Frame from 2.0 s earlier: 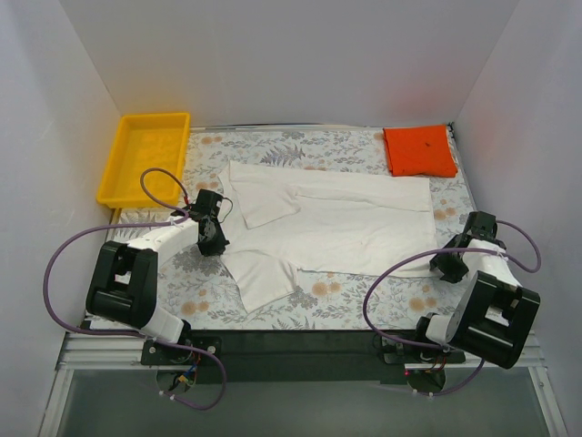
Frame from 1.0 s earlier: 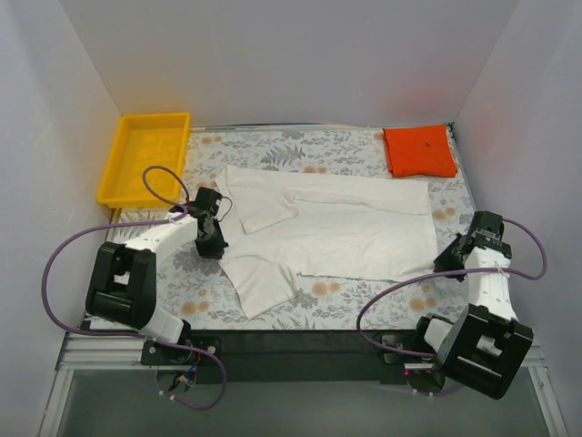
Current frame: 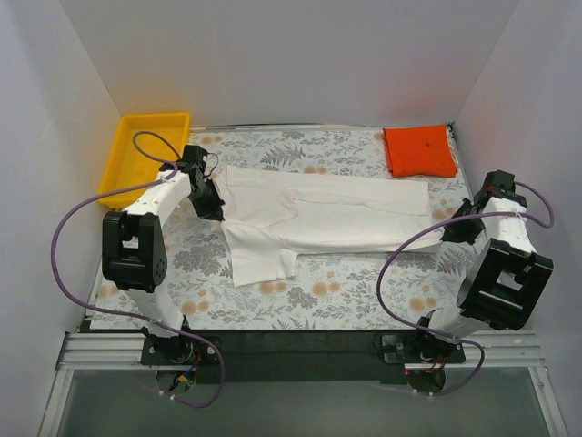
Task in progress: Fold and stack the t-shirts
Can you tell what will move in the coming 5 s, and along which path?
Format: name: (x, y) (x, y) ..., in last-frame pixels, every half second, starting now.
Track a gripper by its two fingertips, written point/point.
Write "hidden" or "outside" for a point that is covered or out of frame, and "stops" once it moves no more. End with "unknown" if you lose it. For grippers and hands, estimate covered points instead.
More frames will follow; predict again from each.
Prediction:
white t-shirt: (320, 219) (319, 214) (319, 210) (319, 209) stops
robot's left gripper: (221, 220)/(224, 219) (225, 210)/(228, 208) (225, 200)/(228, 199) (224, 205)/(226, 204) (221, 206)/(224, 205) (212, 209)/(224, 202) (221, 225)/(246, 214) (237, 257)/(255, 250) (246, 255)/(253, 252) (259, 217)/(262, 216) (266, 183)/(269, 182)
robot's right gripper: (443, 238)/(444, 239) (442, 229)/(443, 230) (442, 225)/(443, 226) (437, 225)/(437, 225) (437, 222)/(438, 223) (428, 217)/(436, 222) (363, 200)/(375, 201) (323, 232)/(334, 230) (325, 238)/(336, 236) (332, 230)/(345, 228) (340, 230)/(353, 227)

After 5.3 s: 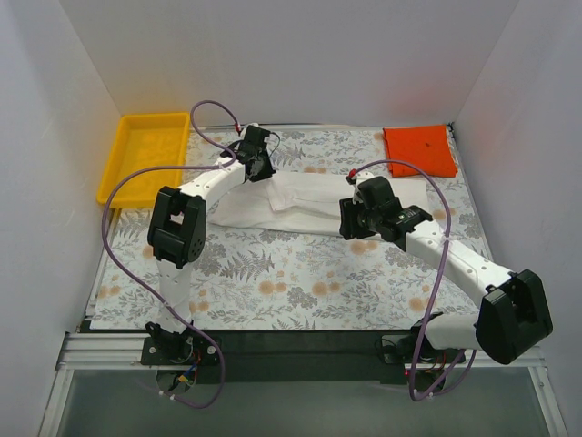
white t-shirt: (322, 204) (322, 204) (322, 204) (322, 204) (322, 204) (315, 207) (309, 210) stops
robot's left gripper: (266, 176)/(269, 175) (269, 171)/(272, 170) (267, 166)/(273, 164) (241, 174)/(254, 168) (217, 223)/(222, 220) (199, 239)/(207, 231) (197, 223)/(211, 212) (219, 224)/(234, 215) (245, 215)/(261, 202) (254, 210)/(265, 199) (263, 227)/(269, 222)
robot's right gripper: (340, 231)/(353, 228) (341, 233)/(354, 230) (343, 235)/(356, 231) (362, 227)/(375, 225) (385, 241)/(397, 243) (394, 232)/(406, 236) (398, 211)/(409, 215) (405, 208)/(414, 211) (384, 188)/(398, 192) (343, 202)/(356, 202) (337, 209)/(349, 209)

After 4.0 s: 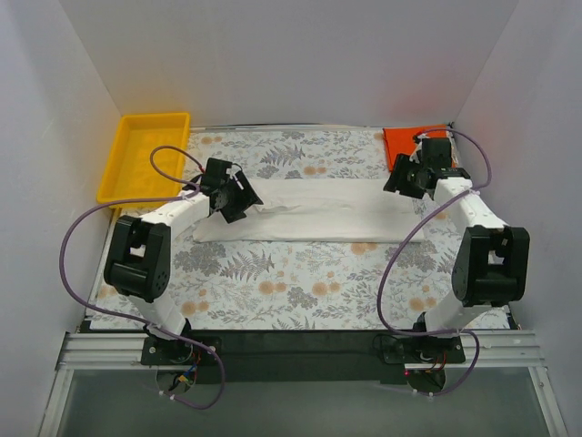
white t-shirt: (309, 210) (309, 210) (309, 210) (309, 210) (309, 210) (309, 211) (310, 211) (311, 211) (313, 211) (321, 218) (321, 218)
robot's left gripper: (245, 215)/(261, 202) (254, 210)/(265, 199) (263, 227)/(269, 222) (257, 209)/(266, 201) (251, 189)/(256, 186) (248, 192)/(251, 190) (239, 191)/(248, 183) (222, 222)/(231, 214) (202, 249)/(208, 245) (202, 233)/(213, 222) (248, 196)/(255, 190)
robot's right gripper: (384, 188)/(398, 192) (343, 202)/(356, 202) (337, 209)/(349, 209) (303, 209)/(311, 208) (271, 212)/(276, 211) (290, 214)/(292, 215) (295, 211)/(298, 211) (308, 214)/(316, 214) (346, 232)/(355, 232) (355, 244)/(365, 244) (355, 243)/(365, 243)

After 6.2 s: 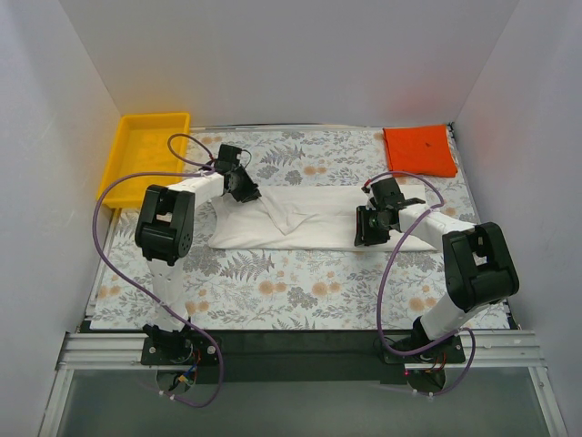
robot's left gripper: (257, 198)/(261, 194) (258, 194)/(260, 192) (251, 191)/(254, 189) (252, 199)/(258, 194) (251, 202)/(259, 195) (257, 193)/(260, 191) (265, 178)/(268, 177) (263, 184)/(265, 182) (255, 195)/(257, 193) (246, 211)/(248, 209) (244, 211)/(247, 209)
robot's right gripper: (356, 243)/(365, 243) (356, 243)/(365, 243) (356, 243)/(365, 243) (356, 243)/(365, 243) (356, 243)/(365, 243) (356, 244)/(365, 244) (356, 244)/(365, 244) (356, 244)/(365, 244) (355, 243)/(365, 243) (350, 230)/(359, 230) (314, 216)/(322, 217)

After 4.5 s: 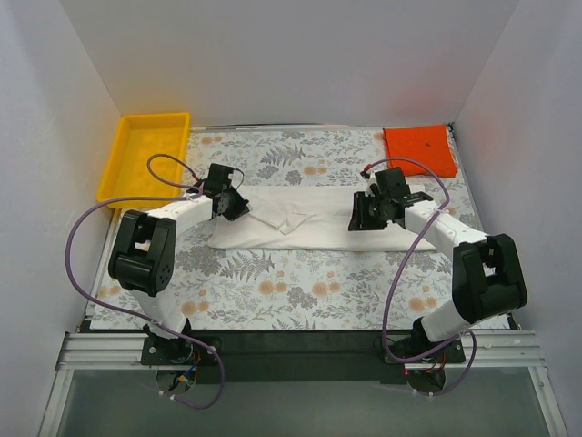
robot's left gripper: (245, 211)/(247, 209) (244, 211)/(247, 209) (244, 213)/(247, 211) (244, 212)/(246, 211) (240, 212)/(242, 210) (240, 214)/(243, 212) (239, 198)/(247, 192) (257, 205)/(261, 203) (245, 198)/(255, 193) (234, 229)/(241, 226) (231, 232)/(236, 229)
robot's right gripper: (348, 228)/(358, 228) (312, 216)/(321, 218) (298, 219)/(306, 223) (293, 220)/(299, 223) (297, 220)/(298, 220) (302, 220)/(303, 221) (297, 209)/(302, 210) (287, 216)/(292, 217) (309, 211)/(318, 210) (351, 233)/(364, 229) (358, 246)/(371, 243)

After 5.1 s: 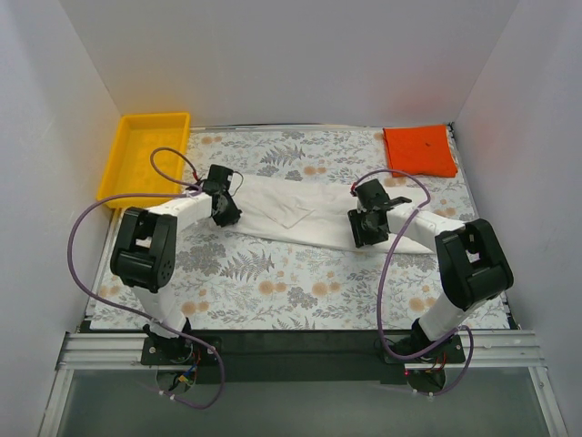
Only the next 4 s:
white t-shirt: (326, 215) (320, 237) (311, 234) (311, 234) (307, 233) (300, 229) stops
robot's left gripper: (230, 222)/(235, 219) (237, 174)/(244, 171) (236, 169)/(251, 162) (265, 179)/(281, 173) (275, 194)/(290, 190) (279, 182)/(294, 180) (260, 175)/(292, 168) (236, 251)/(267, 238) (235, 280)/(264, 266)
robot's right gripper: (357, 247)/(369, 244) (305, 288)/(316, 282) (303, 280)/(314, 273) (341, 304)/(352, 296) (338, 312)/(348, 304) (297, 316)/(306, 308) (307, 292)/(321, 283) (309, 299)/(321, 294) (298, 308)/(307, 305)

